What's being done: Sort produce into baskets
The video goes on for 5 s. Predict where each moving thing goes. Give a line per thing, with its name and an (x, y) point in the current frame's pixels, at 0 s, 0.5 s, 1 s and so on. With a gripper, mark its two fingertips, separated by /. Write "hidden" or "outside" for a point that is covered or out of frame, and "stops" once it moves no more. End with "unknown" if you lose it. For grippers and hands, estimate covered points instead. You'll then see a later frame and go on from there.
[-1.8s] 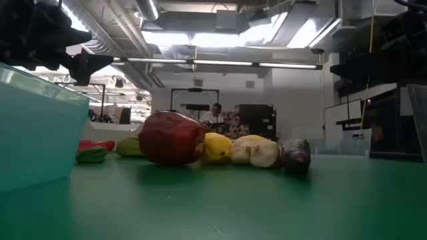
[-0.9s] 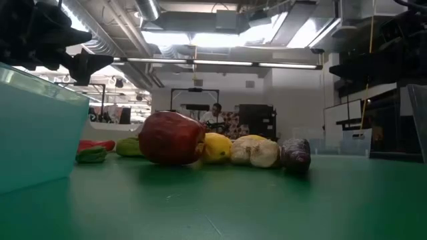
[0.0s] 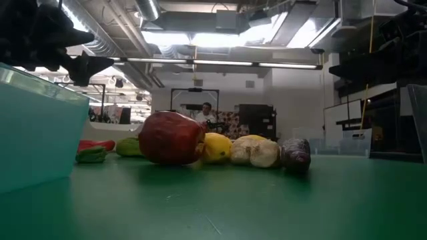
robot's left gripper: (114, 63)/(94, 40) (117, 65)/(104, 39) (117, 41)/(104, 5) (137, 37)/(135, 14) (111, 103)/(107, 101) (101, 135)/(92, 137) (93, 146)/(85, 147) (85, 159)/(84, 161) (132, 123)/(133, 122) (159, 2)/outside outside

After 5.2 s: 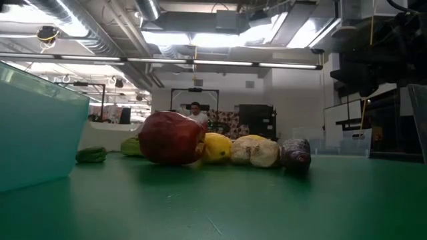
robot's left gripper: outside outside outside outside outside outside (27, 58)/(14, 46) (15, 117)/outside (1, 154)/outside outside (14, 132)/(7, 129)

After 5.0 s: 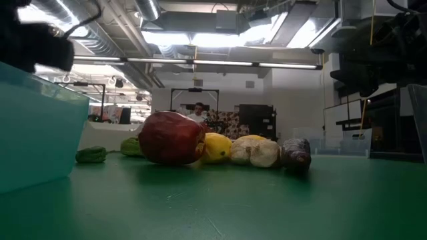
orange carrot: hidden (45, 17) (3, 17) hidden hidden hidden hidden hidden hidden hidden hidden
robot's left gripper: (14, 132)/(7, 129) (39, 46)/(37, 31) outside outside outside outside outside outside outside (53, 38)/(62, 20) (37, 100)/(50, 100)

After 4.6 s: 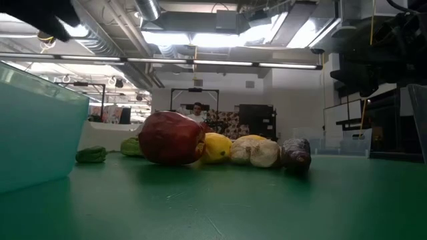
robot's left gripper: (72, 42)/(81, 31) (35, 109)/(46, 109) (47, 139)/(55, 139) (61, 145)/(67, 145) (53, 160)/(58, 160) (53, 160)/(56, 159) (67, 128)/(69, 124) outside outside outside outside

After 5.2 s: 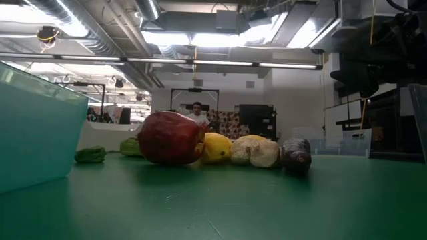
small green pepper: (91, 155) (91, 155) (91, 155) (91, 155) (91, 155) (91, 155) (91, 155) (100, 153) stops
robot's left gripper: outside (97, 15)/outside (111, 103)/(117, 99) (101, 130)/(106, 130) (93, 142)/(97, 143) (90, 158)/(94, 161) (89, 164)/(93, 166) (99, 150)/(102, 150) (105, 130)/(107, 130) (110, 134)/(110, 134) (100, 154)/(102, 159)

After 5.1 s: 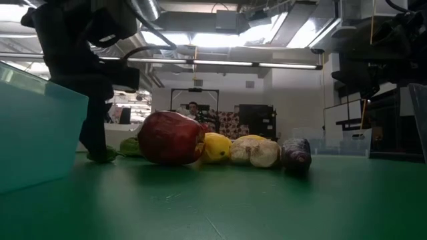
small green pepper: (102, 154) (102, 154) (105, 148) (110, 73) hidden hidden hidden hidden hidden hidden hidden
robot's left gripper: (101, 156)/(102, 160) (102, 160)/(103, 161) (104, 154)/(105, 154) (109, 80)/(109, 73) outside outside outside outside outside (151, 40)/(151, 23) (192, 75)/(186, 63)

